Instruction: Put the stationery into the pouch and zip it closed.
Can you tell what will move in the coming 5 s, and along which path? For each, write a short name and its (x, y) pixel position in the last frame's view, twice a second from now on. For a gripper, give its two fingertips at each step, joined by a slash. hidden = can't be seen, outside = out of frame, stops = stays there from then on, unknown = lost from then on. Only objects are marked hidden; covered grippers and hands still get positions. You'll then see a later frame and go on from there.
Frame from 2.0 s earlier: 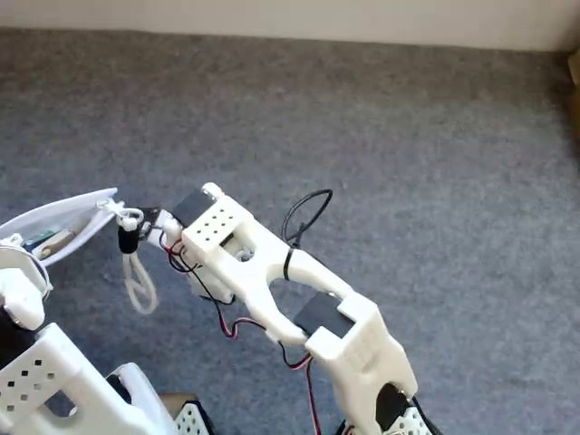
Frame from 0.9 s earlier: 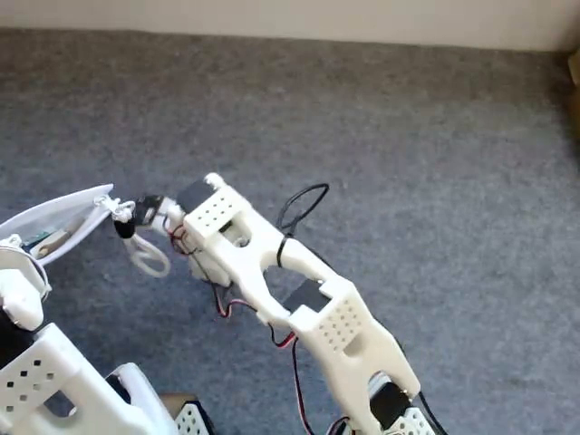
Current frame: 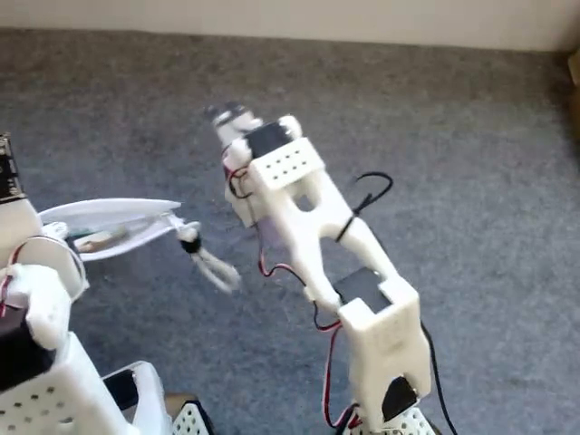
translucent white zipper pouch: (103, 228) (156, 227) (178, 225) (176, 222) (170, 219) stops
pale purple eraser: (271, 233) hidden (332, 181) (300, 181) (261, 180) (231, 193) (201, 206) (189, 217) hidden hidden hidden
left gripper: (53, 232)/(62, 237) (97, 222)/(106, 228) (120, 217)/(129, 223) (120, 214)/(129, 220) (117, 211)/(126, 217) (117, 211)/(126, 217) (117, 211)/(126, 217) (117, 213)/(126, 219) (115, 212)/(124, 219) stops
right gripper: (260, 234)/(279, 225) (324, 184)/(347, 177) (324, 187)/(350, 179) (286, 188)/(315, 180) (243, 185)/(275, 178) (213, 197)/(240, 184) (184, 209)/(206, 190) (174, 218)/(193, 195) (177, 216)/(203, 182) (204, 231)/(233, 193) (235, 235)/(264, 204)

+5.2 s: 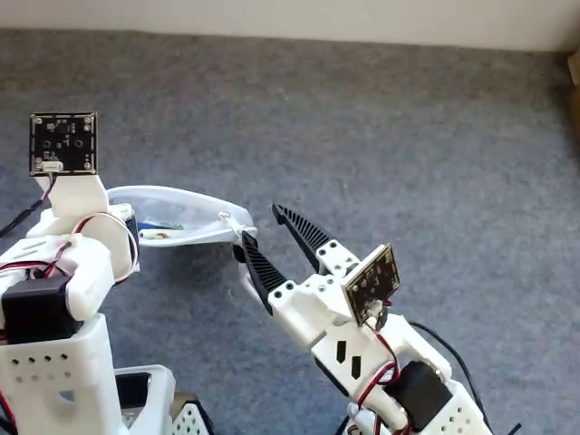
left gripper: (111, 211)/(121, 217) (111, 211)/(121, 217) (111, 211)/(121, 217) (111, 212)/(120, 218) (108, 214)/(117, 220) (111, 213)/(120, 219) (111, 212)/(120, 218) (111, 212)/(120, 218) (111, 212)/(120, 218) (111, 212)/(120, 218) (123, 203)/(151, 206)
right gripper: (243, 231)/(274, 204) (244, 243)/(275, 216) (237, 250)/(266, 222) (226, 246)/(249, 219) (227, 247)/(243, 228) (230, 252)/(246, 235) (235, 263)/(255, 246) (231, 257)/(252, 240) (228, 252)/(250, 233) (223, 252)/(241, 240) (246, 281)/(264, 266)

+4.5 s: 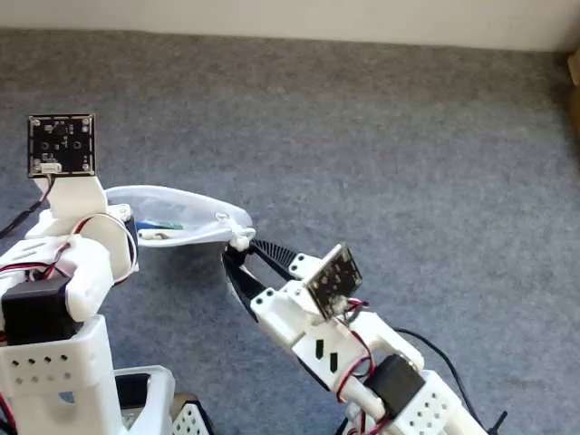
translucent white zipper pouch: (169, 217) (177, 221) (235, 230) (315, 247) (320, 256) (321, 261) (320, 253) (320, 246) (319, 245) (311, 236) (305, 227)
left gripper: (111, 212)/(120, 218) (123, 203)/(151, 206) (207, 174)/(247, 198) (284, 199)/(297, 263) (268, 205)/(302, 269) (255, 228)/(289, 287) (236, 256)/(261, 307) (241, 262)/(261, 305) (259, 251)/(276, 287) (261, 244)/(279, 273) (259, 249)/(276, 269)
right gripper: (223, 252)/(241, 240) (246, 281)/(264, 266) (250, 324)/(268, 305) (248, 330)/(269, 314) (253, 327)/(275, 311) (265, 333)/(287, 314) (273, 324)/(297, 306) (274, 315)/(301, 297) (278, 312)/(304, 293) (281, 308)/(307, 289) (284, 300)/(310, 284)

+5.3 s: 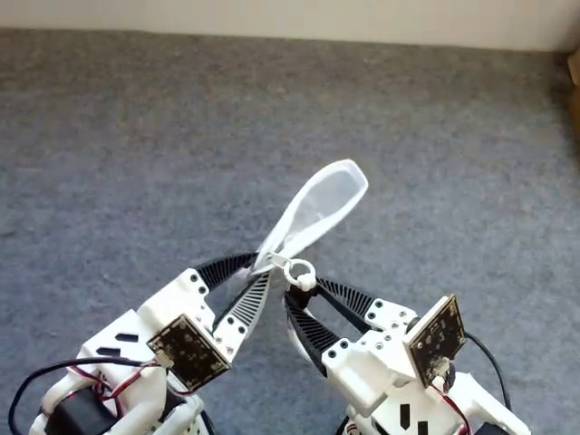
translucent white zipper pouch: (304, 224) (302, 219) (304, 217) (307, 218) (309, 221) (310, 223) (310, 224) (296, 216) (253, 183) (223, 179) (224, 195)
left gripper: (259, 254)/(273, 268) (260, 250)/(273, 265) (263, 250)/(275, 264) (264, 254)/(275, 267) (264, 256)/(275, 269) (264, 257)/(275, 271) (263, 259)/(274, 273) (245, 243)/(256, 256) (210, 209)/(222, 221) (213, 199)/(224, 209) (241, 209)/(265, 227)
right gripper: (285, 293)/(313, 278) (304, 250)/(328, 237) (330, 212)/(353, 202) (346, 198)/(368, 190) (365, 187)/(389, 180) (393, 172)/(418, 168) (417, 158)/(445, 158) (406, 179)/(476, 184) (403, 182)/(481, 188) stops

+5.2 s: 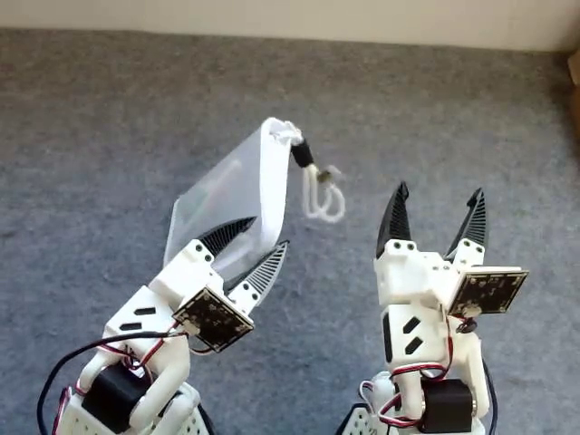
translucent white zipper pouch: (232, 205) (270, 267) stops
left gripper: (256, 217)/(289, 241) (256, 227)/(301, 266) (237, 221)/(250, 230) (222, 216)/(227, 219) (218, 221)/(223, 224) (210, 235)/(214, 238) (187, 252)/(192, 254) (169, 269)/(174, 271) (159, 283)/(165, 285) stops
right gripper: (403, 181)/(481, 188) (403, 181)/(481, 188) (403, 181)/(438, 181) (404, 182)/(412, 181) (407, 183)/(413, 183) (393, 208)/(399, 207) (387, 240)/(393, 239) (392, 272)/(397, 271) (395, 302)/(401, 301) stops

